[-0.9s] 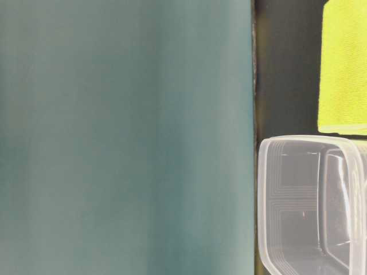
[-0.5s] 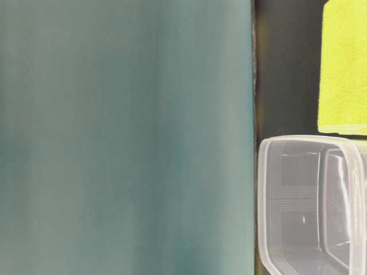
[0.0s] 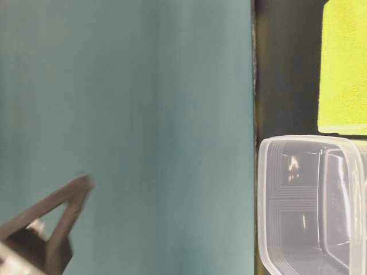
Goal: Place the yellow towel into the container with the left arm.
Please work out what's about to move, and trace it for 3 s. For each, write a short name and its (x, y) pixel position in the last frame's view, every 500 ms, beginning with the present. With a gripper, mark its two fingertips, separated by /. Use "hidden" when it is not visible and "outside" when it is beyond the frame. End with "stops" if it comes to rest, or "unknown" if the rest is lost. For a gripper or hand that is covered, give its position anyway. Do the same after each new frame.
yellow towel: (348, 66) (348, 66) (348, 66) (346, 66) (308, 79) (190, 157) (192, 191)
black gripper: (88, 176)/(92, 183) (180, 68)/(181, 75) (346, 28)/(346, 37) (359, 37)/(359, 52) (301, 62)/(302, 71) (171, 159)/(172, 167) (171, 197)/(172, 205)

